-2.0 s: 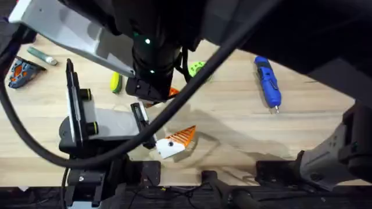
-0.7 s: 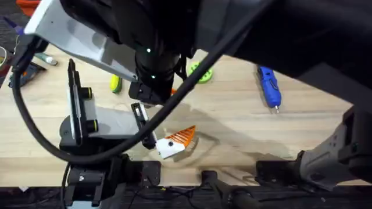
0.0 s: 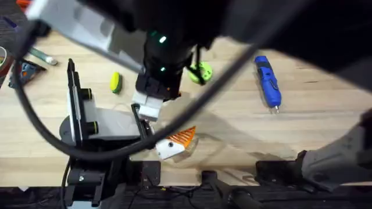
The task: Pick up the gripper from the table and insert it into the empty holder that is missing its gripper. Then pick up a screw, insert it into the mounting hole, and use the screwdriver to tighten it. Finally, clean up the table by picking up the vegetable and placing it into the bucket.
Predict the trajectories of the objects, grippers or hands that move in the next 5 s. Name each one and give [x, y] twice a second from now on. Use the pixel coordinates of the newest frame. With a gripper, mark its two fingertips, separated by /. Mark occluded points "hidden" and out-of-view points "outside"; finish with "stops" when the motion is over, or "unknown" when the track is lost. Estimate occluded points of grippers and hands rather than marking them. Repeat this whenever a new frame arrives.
left gripper: [181, 94]/[196, 126] [181, 94]/[196, 126] [181, 94]/[196, 126] [181, 94]/[196, 126] [181, 94]/[196, 126] [181, 94]/[196, 126] [185, 102]/[191, 116] [188, 108]/[188, 110] stops
right gripper: [154, 107]/[167, 73] [186, 75]/[214, 48] [229, 64]/[264, 46] [257, 66]/[297, 58] [258, 71]/[297, 70] [256, 73]/[294, 72] [256, 73]/[294, 72] [255, 71]/[291, 70] [253, 72]/[287, 70] [252, 76]/[283, 72] [250, 79]/[279, 74]

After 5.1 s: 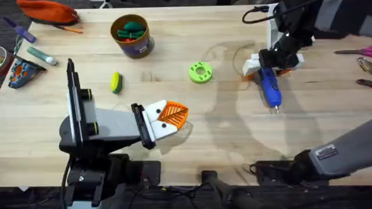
blue electric screwdriver: [268, 82] [268, 82] [268, 82] [267, 81] [283, 46] [282, 16] [253, 6] [217, 12] [186, 25] [171, 36] [159, 46]
right gripper: [250, 80]/[278, 75] [254, 78]/[277, 75] [258, 77]/[276, 76] [262, 76]/[275, 76] [275, 31]/[294, 32] outside outside outside [177, 6]/[176, 21] [156, 22]/[160, 42] [145, 34]/[148, 59]

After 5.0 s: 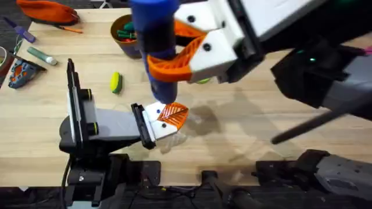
blue electric screwdriver: [159, 46] [141, 50] [137, 57] [135, 62] [134, 64] [134, 66] [135, 67] [135, 67] [132, 61] [128, 54] [123, 46]
right gripper: [145, 34]/[148, 59] [131, 41]/[131, 63] [128, 51]/[130, 75] [127, 57]/[130, 84] [127, 58]/[130, 85] [127, 59]/[130, 86] [127, 60]/[131, 86] [127, 60]/[130, 87] [123, 53]/[126, 80] [119, 46]/[121, 72] [114, 38]/[117, 64]

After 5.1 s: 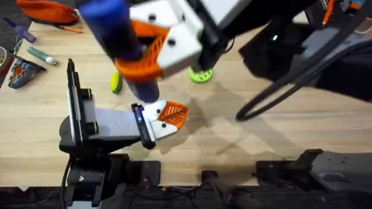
blue electric screwdriver: [123, 45] [171, 33] [234, 25] [247, 56] [252, 69] stops
left gripper: [188, 108]/[188, 110] [188, 108]/[188, 110] [188, 107]/[188, 109] [187, 105]/[187, 107] [187, 105]/[187, 106] [187, 105]/[187, 106] [184, 101]/[189, 111] [178, 90]/[194, 120] [173, 84]/[192, 113] [154, 65]/[181, 90] [125, 42]/[161, 59]
right gripper: [113, 36]/[116, 62] [161, 5]/[151, 13] [237, 8]/[223, 27] [240, 47]/[234, 62] [243, 60]/[238, 79] [242, 56]/[237, 79] [255, 25]/[241, 48] [287, 0]/[261, 16] [294, 21]/[273, 36] [281, 54]/[263, 72] [280, 56]/[262, 74]

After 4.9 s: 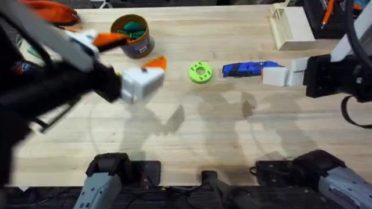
yellow and green toy corn: [116, 82] [116, 82] [116, 82] [116, 82] [116, 82] [115, 83] [108, 74] [109, 47] [112, 20] [116, 20] [119, 26]
left gripper: [128, 38]/[164, 57] [111, 55]/[145, 65] [93, 72]/[125, 73] [96, 81]/[124, 81] [103, 86]/[124, 86] [107, 87]/[120, 88] [103, 77]/[111, 79] [104, 49]/[112, 51] [106, 21]/[116, 23] [110, 20]/[120, 21] [108, 24]/[128, 25]

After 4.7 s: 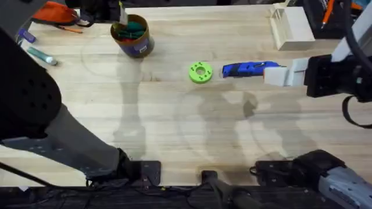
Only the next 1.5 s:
left gripper: [112, 22]/[121, 23] [106, 24]/[131, 25] [90, 23]/[125, 23] [76, 21]/[119, 21]

